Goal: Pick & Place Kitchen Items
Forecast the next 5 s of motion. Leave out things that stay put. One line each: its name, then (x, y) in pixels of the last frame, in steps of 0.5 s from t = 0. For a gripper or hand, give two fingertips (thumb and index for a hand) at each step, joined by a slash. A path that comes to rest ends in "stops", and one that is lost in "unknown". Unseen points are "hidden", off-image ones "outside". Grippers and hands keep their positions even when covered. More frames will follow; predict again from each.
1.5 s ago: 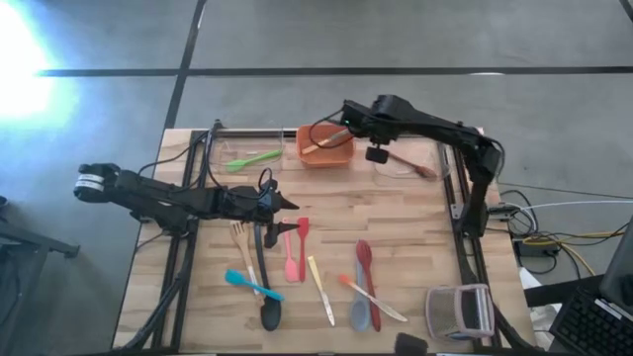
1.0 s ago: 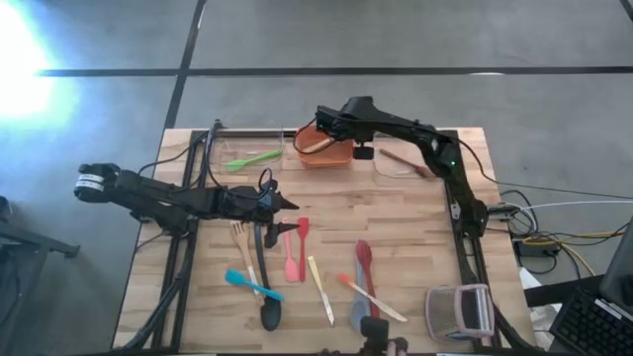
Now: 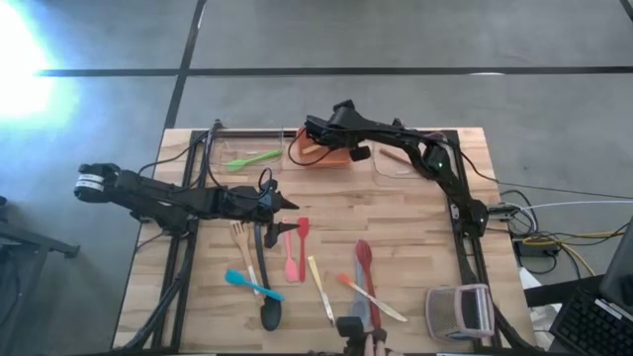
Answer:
hand on the right: (362, 352)/(369, 336) (358, 352)/(365, 336) (354, 352)/(361, 336) (350, 352)/(358, 335) (349, 352)/(356, 335) (350, 354)/(357, 339) (352, 354)/(358, 346) outside outside outside outside
robot's right gripper: (359, 129)/(358, 126) (354, 132)/(353, 129) (353, 135)/(352, 132) (355, 135)/(353, 132) (355, 137)/(351, 131) (355, 132)/(351, 124) (351, 130)/(350, 125) (361, 138)/(361, 138) (360, 165)/(360, 165) (368, 203)/(368, 202) (376, 234)/(376, 234)

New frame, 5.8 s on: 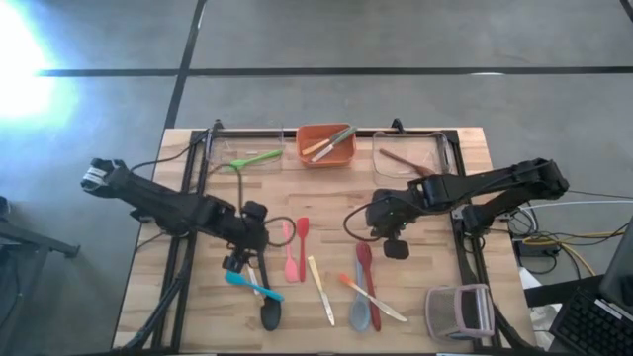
robot's left gripper: (264, 236)/(257, 254) (259, 255)/(253, 273) (259, 272)/(255, 291) (260, 277)/(257, 296) (260, 280)/(258, 299) (261, 284)/(264, 302) (258, 281)/(262, 299) (262, 277)/(267, 294) (264, 283)/(264, 287) (262, 285)/(262, 288) (259, 282)/(259, 285)

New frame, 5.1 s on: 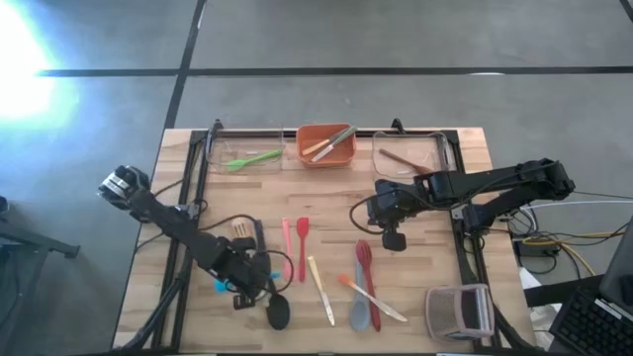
blue silicone spatula: (244, 281) (238, 229) (242, 174) (235, 147) (239, 142) (246, 144) (248, 148) (248, 152) stops
robot's left gripper: (257, 278)/(257, 281) (257, 222)/(257, 225) (254, 166)/(255, 168) (245, 140)/(246, 143) (247, 139)/(248, 141) (255, 141)/(256, 143) (257, 150)/(258, 152) (258, 154)/(259, 156) (250, 151)/(253, 157) (241, 141)/(244, 147) (232, 126)/(237, 132)

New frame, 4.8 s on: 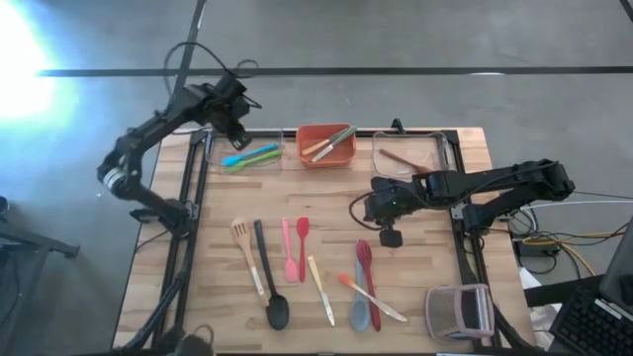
robot's left gripper: (234, 129)/(238, 135) (240, 132)/(244, 136) (263, 160)/(265, 166) (281, 218)/(281, 224) (262, 242)/(262, 248) (261, 253)/(264, 257) (255, 254)/(262, 259) (254, 255)/(262, 259) (258, 256)/(267, 262) (266, 258)/(275, 263) (273, 261)/(281, 267)
robot's right gripper: (364, 221)/(364, 221) (362, 217)/(362, 217) (362, 217)/(362, 217) (379, 225)/(379, 225) (377, 222)/(377, 222) stops

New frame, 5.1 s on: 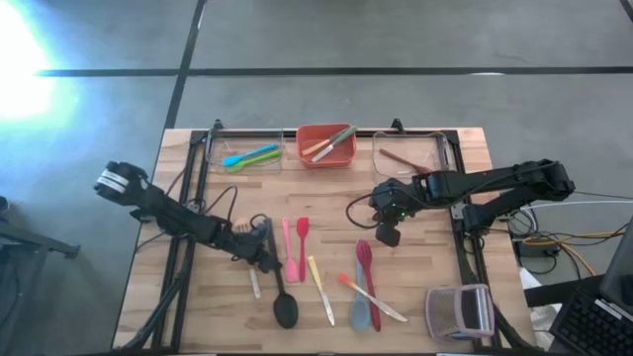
black serving spoon: (279, 281) (283, 280) (300, 278) (302, 278) (302, 278) (302, 278) (302, 278) (302, 278) (302, 277) (303, 274) (299, 269)
wooden slotted spatula: (250, 261) (253, 259) (256, 260) (261, 266) (261, 266) (261, 266) (261, 266) (261, 266) (260, 266) (240, 276) (238, 277)
yellow-handled knife: (321, 291) (321, 291) (322, 291) (322, 291) (322, 291) (322, 291) (322, 291) (323, 290) (326, 287) (346, 262) (347, 260)
robot's left gripper: (274, 261)/(282, 267) (280, 262)/(283, 264) (283, 262)/(284, 263) (285, 278)/(284, 285) (287, 248)/(282, 261) (293, 241)/(286, 253) (295, 250)/(288, 261) (298, 254)/(290, 264) (296, 257)/(290, 263) (296, 258)/(293, 262) (288, 254)/(285, 259)

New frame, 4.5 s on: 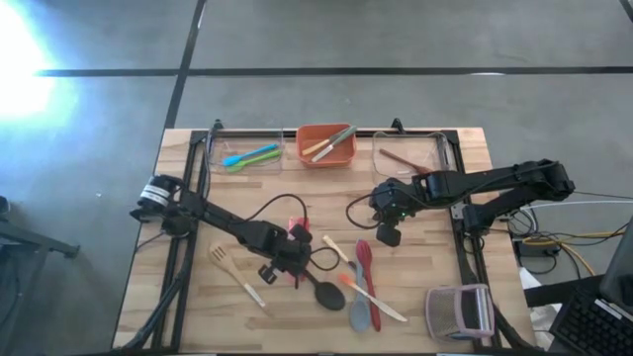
black serving spoon: (303, 274) (298, 268) (300, 243) (306, 206) (304, 177) (301, 165) (314, 166) (319, 165) (326, 163) (354, 152) (386, 140)
robot's left gripper: (296, 258)/(292, 262) (288, 254)/(285, 259) (292, 243)/(290, 249) (296, 206)/(298, 211) (300, 182)/(303, 186) (299, 168)/(303, 172) (311, 169)/(315, 173) (312, 170)/(316, 174) (313, 171)/(316, 176) (308, 172)/(321, 188) (308, 179)/(320, 195)
robot's right gripper: (374, 219)/(374, 219) (374, 219)/(374, 219) (373, 216)/(373, 216) (372, 205)/(372, 204) (340, 191)/(340, 191) (335, 171)/(336, 168) (317, 160)/(324, 150) (309, 154)/(313, 149) (311, 154)/(311, 154) (335, 145)/(335, 145) (389, 127)/(389, 127)

